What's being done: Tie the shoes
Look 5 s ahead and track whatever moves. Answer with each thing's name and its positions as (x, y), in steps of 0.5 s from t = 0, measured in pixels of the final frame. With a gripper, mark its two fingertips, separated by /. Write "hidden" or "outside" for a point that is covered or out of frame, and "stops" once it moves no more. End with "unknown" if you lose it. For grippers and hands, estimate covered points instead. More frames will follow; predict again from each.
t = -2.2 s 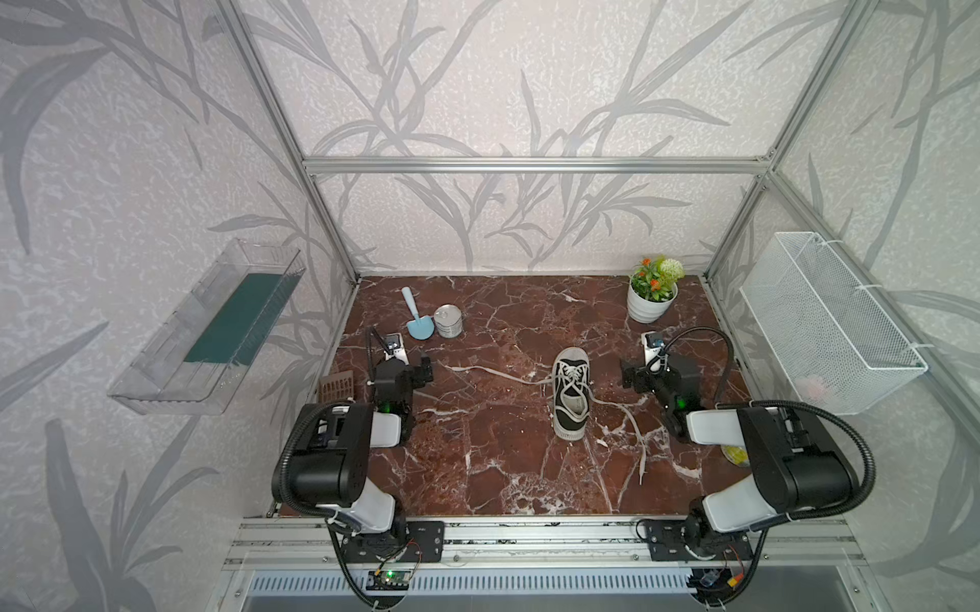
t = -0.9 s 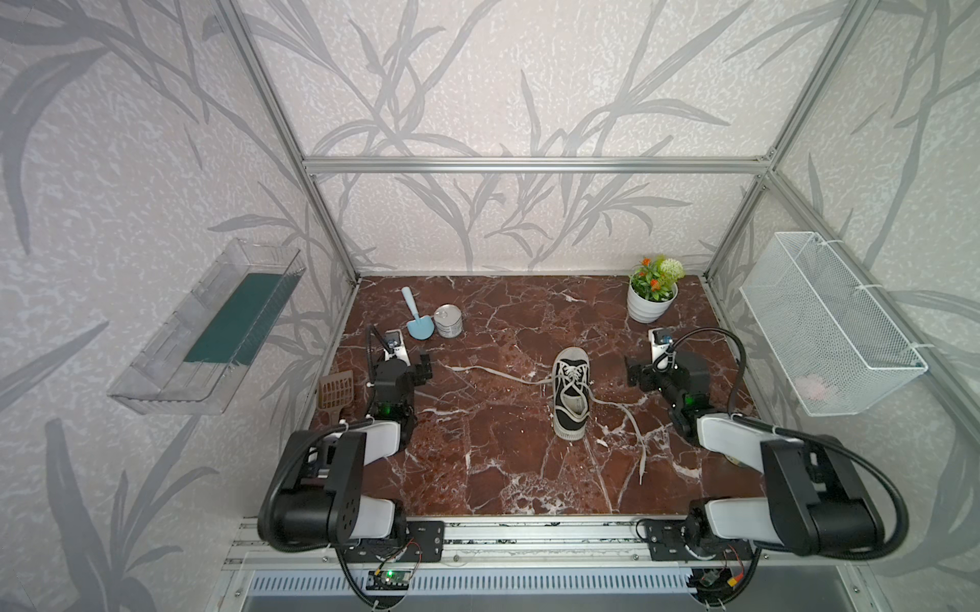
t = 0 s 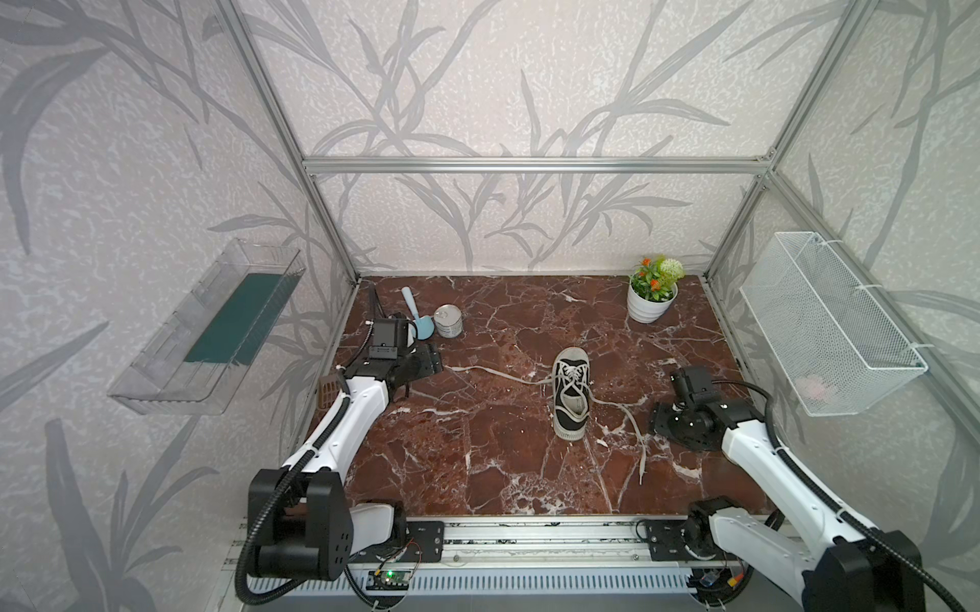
white shoelace: (629, 418) (629, 418) (629, 418) (628, 416) (623, 410) (609, 396) (587, 380) (569, 371) (543, 361) (536, 359) (535, 358)
left gripper: (438, 353)/(439, 372) (450, 360)/(452, 376) (459, 362)/(461, 381) (466, 364)/(469, 384) (469, 364)/(472, 383) (471, 364)/(474, 382) (473, 365)/(476, 383) (476, 365)/(479, 383) (479, 364)/(481, 380) stops
right gripper: (654, 416)/(652, 435) (643, 430)/(642, 447) (641, 436)/(640, 448) (638, 437)/(638, 444) (636, 416)/(636, 423) (617, 389)/(617, 395) (579, 362)/(581, 367) (549, 349)/(552, 354) (525, 341)/(529, 346) (524, 338)/(530, 348) (555, 330)/(563, 342)

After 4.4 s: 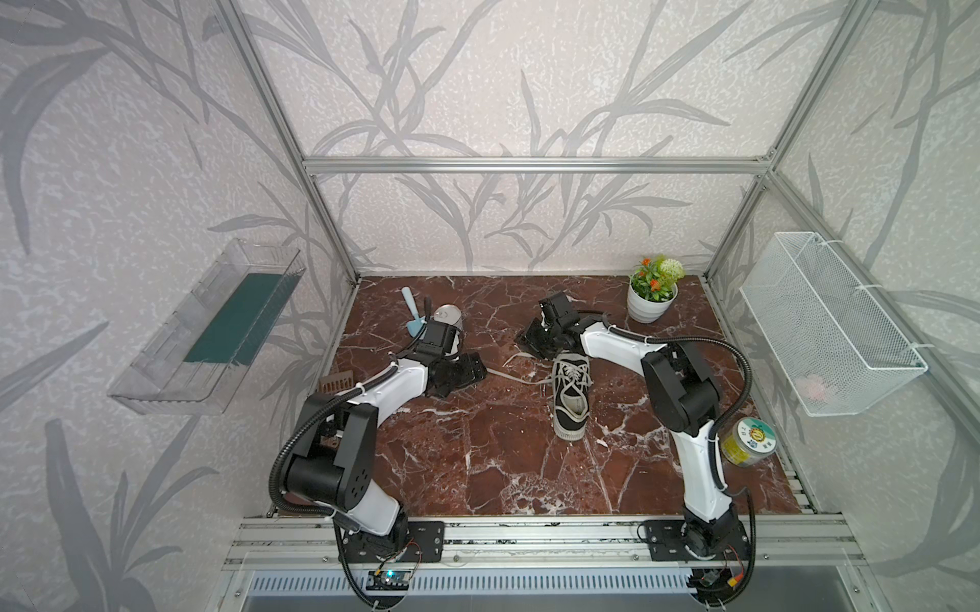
white shoelace: (505, 375) (507, 376) (509, 376) (511, 376) (519, 371) (549, 364) (592, 364) (612, 380) (617, 409) stops
left gripper: (482, 364)/(484, 378) (483, 365)/(483, 375) (485, 366)/(484, 373) (487, 367)/(485, 372) (500, 357)/(498, 361) (549, 348)/(546, 352) (621, 367)/(617, 370) (655, 394)/(650, 395) (664, 398)/(653, 402) (627, 382)/(613, 386) (571, 361)/(559, 368)
right gripper: (518, 340)/(524, 349) (549, 332)/(556, 343) (577, 332)/(585, 345) (598, 341)/(605, 354) (617, 350)/(623, 365) (641, 361)/(647, 376) (673, 364)/(679, 380) (682, 360)/(688, 379) (683, 360)/(689, 378) (671, 372)/(677, 389) (643, 387)/(652, 403)

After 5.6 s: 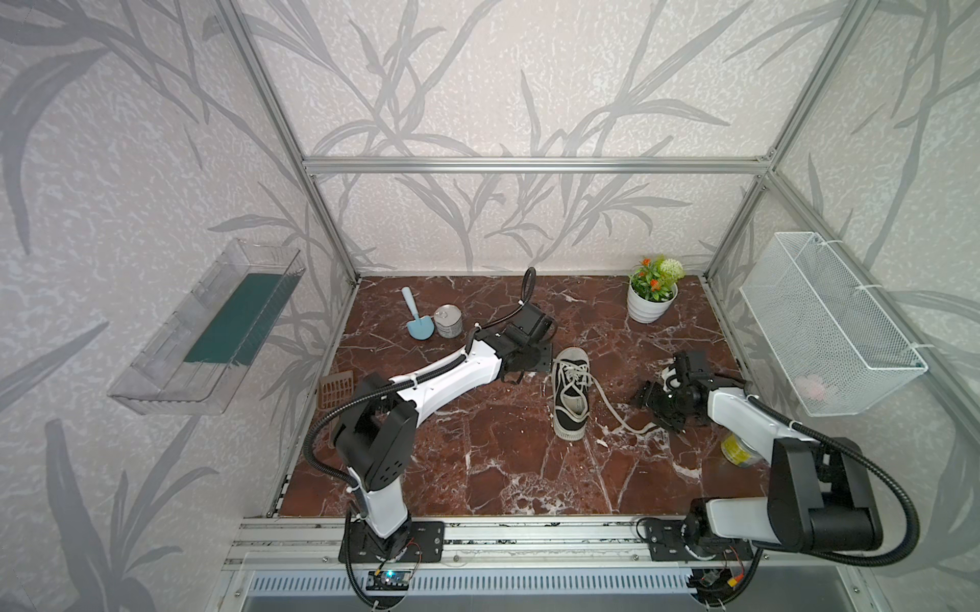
white shoelace: (617, 415) (617, 415) (617, 415) (616, 416) (611, 422) (612, 424) (612, 425) (610, 425) (606, 418) (602, 399) (605, 387)
right gripper: (632, 395)/(643, 410) (629, 398)/(640, 413) (625, 401)/(637, 416) (621, 408)/(633, 423) (611, 444)/(622, 457) (619, 453)/(628, 466) (624, 459)/(630, 470) (626, 462)/(630, 469) (622, 447)/(625, 453) (614, 409)/(617, 415) (621, 383)/(624, 389)

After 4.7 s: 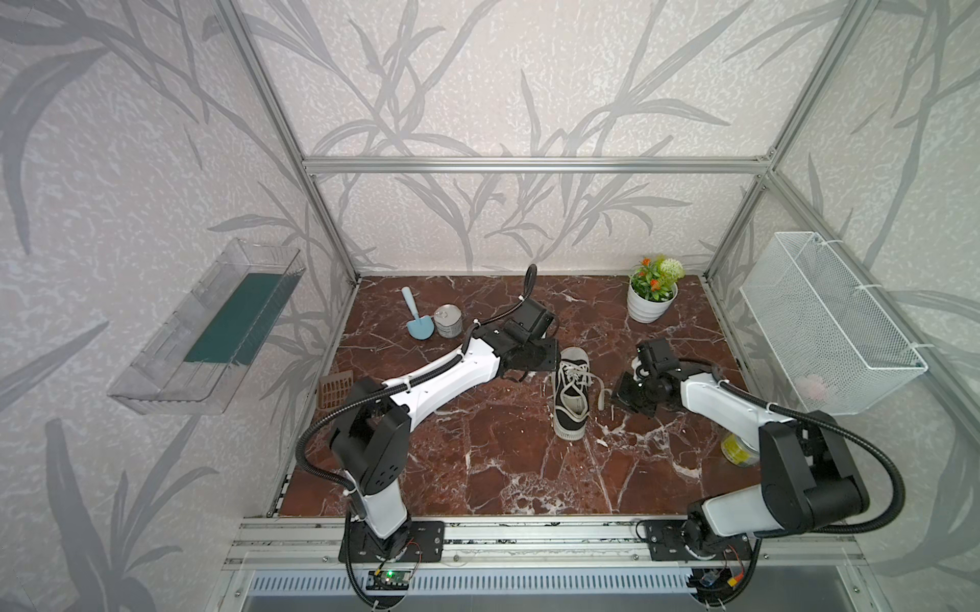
white shoelace: (602, 392) (606, 384) (596, 392) (590, 390) (588, 389) (586, 388) (582, 384) stops
left gripper: (557, 360)/(553, 372) (559, 361)/(554, 373) (570, 366)/(563, 378) (576, 369)/(570, 382) (577, 370)/(570, 382) (577, 370)/(571, 382) (576, 368)/(570, 380) (574, 366)/(568, 378) stops
right gripper: (611, 393)/(614, 399) (628, 376)/(631, 382) (600, 398)/(603, 404) (590, 393)/(593, 399) (587, 387)/(590, 393) (584, 381)/(587, 387) (581, 375)/(584, 382) (577, 371)/(580, 378) (574, 367)/(577, 376) stops

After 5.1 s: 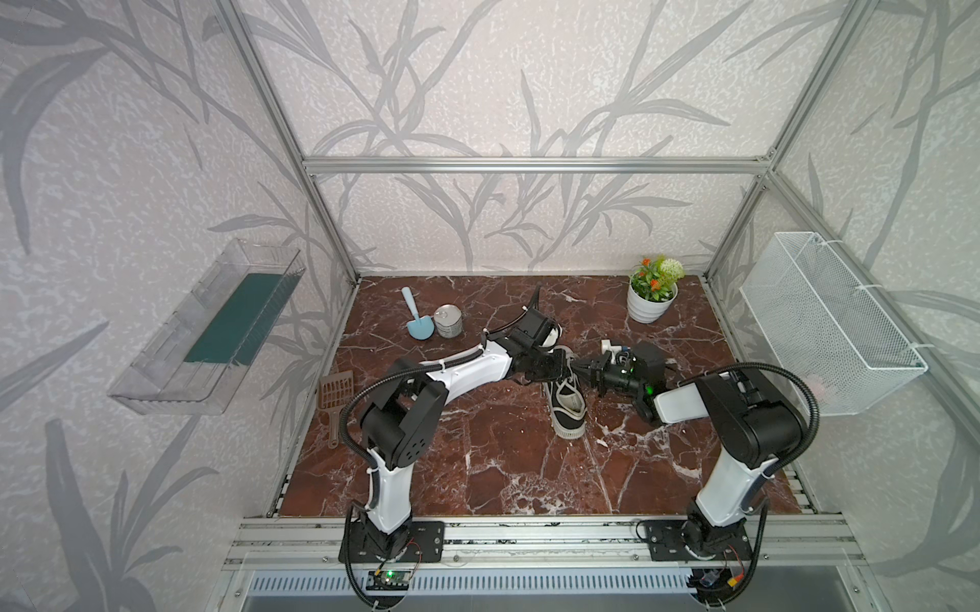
white shoelace: (576, 379) (576, 379) (575, 377) (572, 373) (568, 363) stops
left gripper: (568, 369)/(562, 379) (568, 369)/(562, 379) (564, 367)/(558, 377) (564, 360)/(559, 368) (573, 340)/(570, 346) (574, 340)/(571, 346) (571, 338)/(568, 346) (562, 336)/(557, 347) (537, 338)/(532, 350) (542, 350)/(536, 361) (547, 352)/(540, 360)
right gripper: (570, 363)/(573, 372) (570, 363)/(573, 372) (572, 364)/(575, 374) (581, 366)/(585, 378) (594, 367)/(599, 379) (573, 355)/(579, 367) (571, 343)/(576, 355) stops

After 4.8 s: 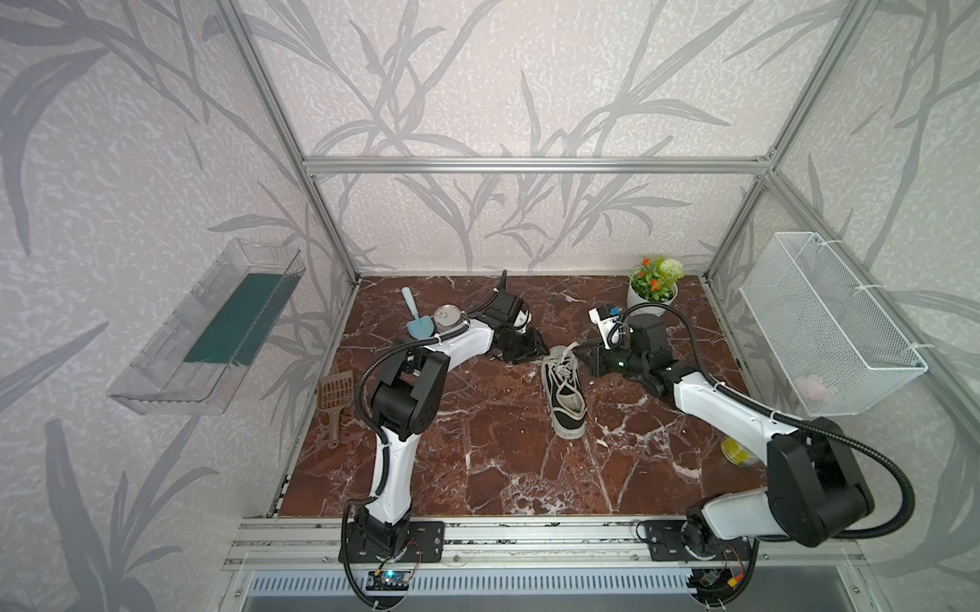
white shoelace: (568, 360) (568, 360) (574, 361) (581, 362) (600, 368) (609, 375) (614, 380) (616, 383) (618, 385) (618, 388) (608, 392)
white shoelace: (531, 361) (534, 361) (536, 361) (537, 361) (534, 364) (528, 369) (522, 373) (520, 374) (518, 377) (519, 382) (524, 393)
left gripper: (548, 350)/(541, 360) (545, 355)/(539, 361) (542, 356)/(536, 361) (538, 356)/(533, 361) (525, 359)/(521, 364) (512, 364)/(508, 367) (502, 367)/(499, 370) (497, 368)/(494, 371) (496, 372)/(492, 375) (497, 378)/(492, 382) (504, 388)/(493, 394)
right gripper: (573, 347)/(576, 352) (573, 347)/(576, 352) (582, 351)/(585, 355) (591, 354)/(594, 359) (626, 362)/(627, 368) (646, 373)/(648, 378) (657, 380)/(658, 384) (662, 384)/(663, 388) (665, 387)/(667, 391) (660, 386)/(662, 392) (620, 370)/(625, 385)

